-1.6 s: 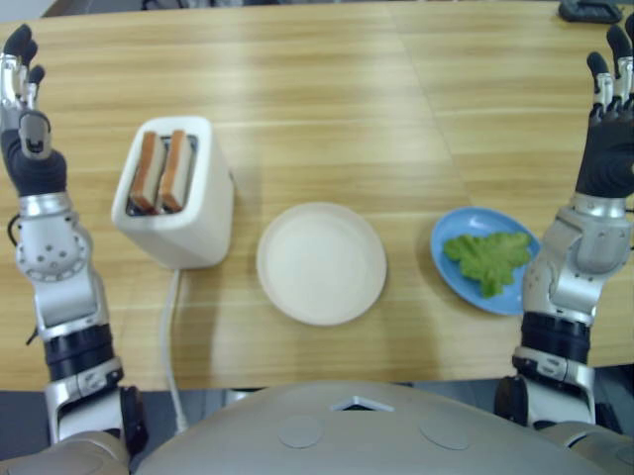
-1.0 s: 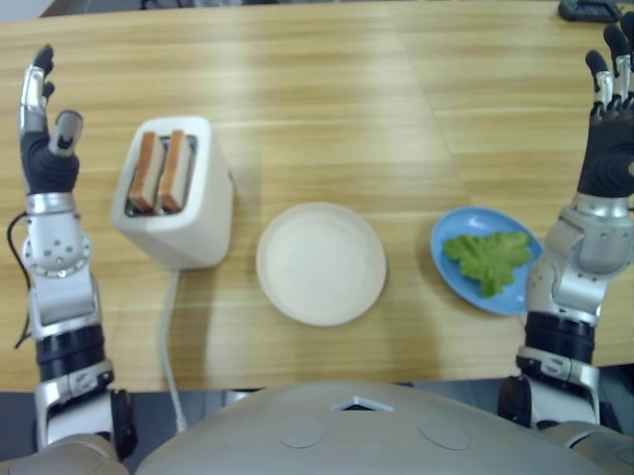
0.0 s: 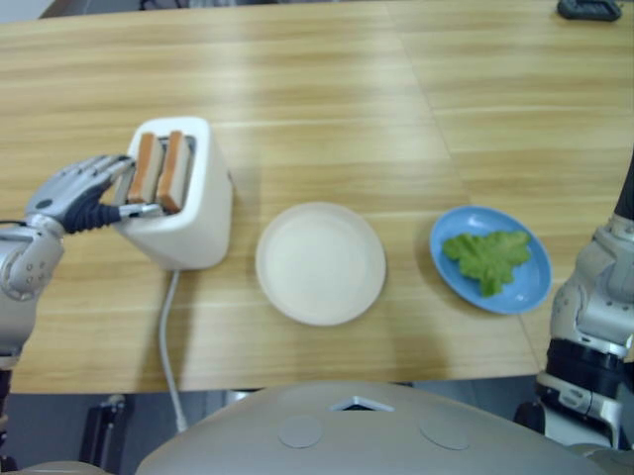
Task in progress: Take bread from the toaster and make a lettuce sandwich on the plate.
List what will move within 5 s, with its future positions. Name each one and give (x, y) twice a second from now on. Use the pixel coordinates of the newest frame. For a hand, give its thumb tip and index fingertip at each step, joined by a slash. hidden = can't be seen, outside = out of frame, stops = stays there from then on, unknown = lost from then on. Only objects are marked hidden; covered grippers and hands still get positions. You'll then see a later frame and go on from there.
white bread slice: (153, 183) (155, 172) (158, 161) (164, 136) (170, 108) (177, 81) (251, 116) (303, 181) (322, 230) (317, 240) (329, 251)
white bread slice: (178, 182) (182, 176) (186, 170) stops
white toaster: (174, 193) (178, 187) (182, 181) stops
left robot hand: (162, 210)/(134, 162) (156, 185)/(132, 152) (149, 160)/(131, 141) (151, 127)/(134, 107) (156, 91)/(137, 68) (161, 55)/(141, 30) (252, 99)/(240, 72) (316, 176)/(311, 150) (338, 230)/(335, 206) (326, 243)/(327, 220) (348, 264)/(352, 226)
right robot hand: outside outside outside outside outside (632, 173)/(632, 49) (632, 170)/(632, 43) (632, 170)/(632, 39) stops

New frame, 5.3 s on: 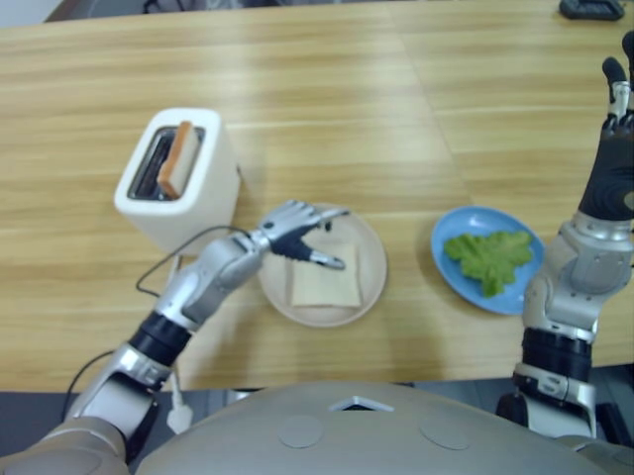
green lettuce leaf: (488, 260) (488, 260) (488, 260) (488, 260) (488, 259) (487, 256) (490, 251) (490, 242) (487, 235) (478, 235) (470, 235)
blue plate: (491, 260) (491, 260) (493, 260) (493, 260) (493, 259) (493, 254) (497, 253) (499, 250) stops
left robot hand: (344, 265)/(349, 212) (339, 273)/(343, 220) (275, 111)/(248, 1) (242, 102)/(202, 3) (218, 96)/(171, 4) (215, 97)/(169, 4) (217, 99)/(171, 4) (221, 101)/(180, 2) (227, 104)/(187, 0) (235, 101)/(196, 0) (243, 99)/(204, 0)
right robot hand: (632, 173)/(631, 34) (632, 178)/(629, 40) (474, 227)/(484, 163) (471, 263)/(479, 208) (470, 285)/(474, 237) (474, 274)/(469, 235) (485, 259)/(470, 236) (489, 250)/(473, 227) (484, 240)/(466, 218) (455, 219)/(434, 193) (427, 197)/(403, 169)

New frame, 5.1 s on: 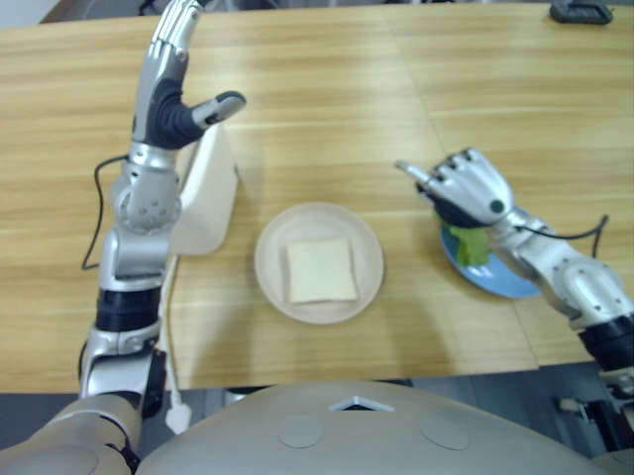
green lettuce leaf: (469, 235) hidden (470, 235) (470, 234) (474, 234) (474, 235) (472, 236) (472, 239) (471, 236) (447, 221) (350, 227)
left robot hand: (245, 99)/(206, 0) (251, 98)/(214, 0) (252, 102)/(221, 1) (245, 108)/(215, 4) (242, 112)/(211, 6) (241, 116)/(212, 11) (239, 119)/(211, 15) (238, 120)/(210, 17) (238, 120)/(210, 15) (241, 115)/(214, 10) (247, 110)/(221, 7)
right robot hand: (421, 193)/(396, 164) (390, 209)/(372, 177) (449, 227)/(449, 168) (451, 244)/(453, 189) (468, 254)/(470, 201) (465, 260)/(468, 209) (464, 259)/(463, 217) (474, 247)/(468, 223) (474, 237)/(467, 221) (451, 223)/(440, 207) (357, 227)/(340, 209)

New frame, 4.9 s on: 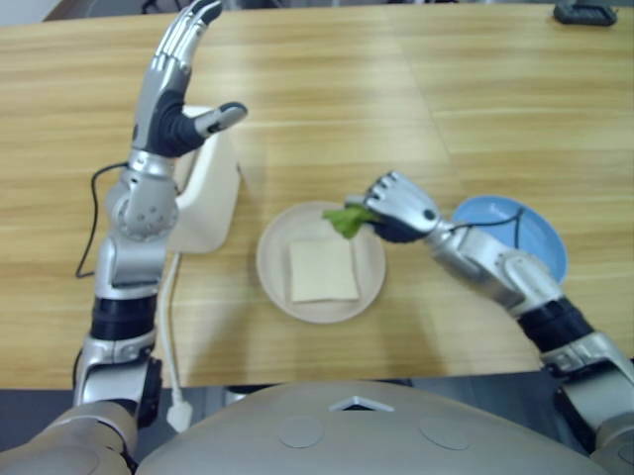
green lettuce leaf: (356, 220) (327, 255) (325, 259) (326, 267) (327, 272) (331, 272) (330, 256) (329, 245) stops
left robot hand: (246, 110)/(220, 7) (252, 111)/(227, 7) (258, 114)/(235, 10) (262, 115)/(240, 12) (267, 115)/(247, 12) (276, 114)/(258, 12) (282, 113)/(264, 12) (288, 114)/(271, 14) (203, 73)/(160, 0) (175, 169)/(153, 127) (182, 181)/(159, 142)
right robot hand: (363, 221)/(346, 202) (334, 254)/(316, 239) (332, 258)/(313, 243) (326, 281)/(306, 250) (324, 300)/(299, 253) (326, 312)/(294, 251) (326, 302)/(296, 236) (330, 288)/(304, 224) (381, 238)/(375, 169) (406, 243)/(407, 177) (403, 242)/(406, 175)

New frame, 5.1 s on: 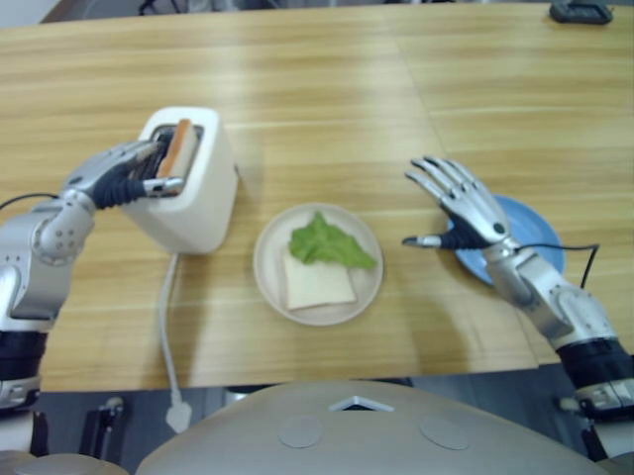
white bread slice: (182, 168) (189, 169) (188, 166) (179, 147) (167, 105) (172, 67) (264, 111) (320, 182) (327, 221) (329, 235) (329, 253)
left robot hand: (183, 183)/(160, 144) (197, 177)/(179, 144) (188, 169)/(177, 143) (177, 135)/(164, 120) (148, 91)/(138, 74) (158, 58)/(150, 29) (255, 113)/(258, 82) (313, 193)/(325, 165) (319, 235)/(335, 209) (317, 249)/(334, 223) (315, 272)/(337, 248)
right robot hand: (402, 241)/(405, 174) (400, 245)/(405, 178) (398, 246)/(403, 180) (396, 246)/(401, 180) (395, 246)/(400, 180) (391, 243)/(395, 177) (396, 235)/(403, 167) (408, 223)/(420, 154) (408, 223)/(420, 154) (409, 226)/(421, 156) (412, 231)/(423, 163)

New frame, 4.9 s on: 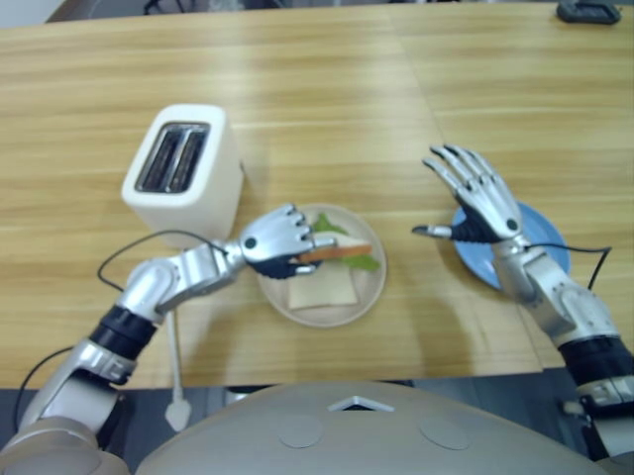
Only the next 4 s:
white bread slice: (322, 277) (322, 277) (321, 279) (321, 281) (319, 281) (318, 279) (329, 259) (321, 224) (325, 223)
white bread slice: (330, 249) (326, 265) (320, 275) (320, 277) (318, 277) (317, 274) (328, 255) (320, 220) (325, 219)
green lettuce leaf: (332, 245) (332, 246) (332, 247) (333, 247) (332, 247) (331, 245) (344, 232) (328, 198) (333, 197)
beige plate: (322, 266) (321, 266) (319, 267) (320, 267) (318, 267) (317, 266) (327, 247) (314, 215) (318, 213)
left robot hand: (316, 266)/(337, 242) (312, 298)/(337, 270) (303, 331)/(336, 278) (290, 293)/(327, 211) (233, 293)/(242, 265) (236, 347)/(248, 338) (277, 297)/(286, 287) (283, 263)/(290, 254) (229, 229)/(276, 140)
right robot hand: (412, 230)/(423, 161) (413, 236)/(422, 167) (416, 239)/(424, 169) (420, 240)/(426, 170) (473, 274)/(437, 205) (406, 316)/(393, 304) (372, 323)/(361, 313) (380, 246)/(375, 235) (595, 215)/(510, 99)

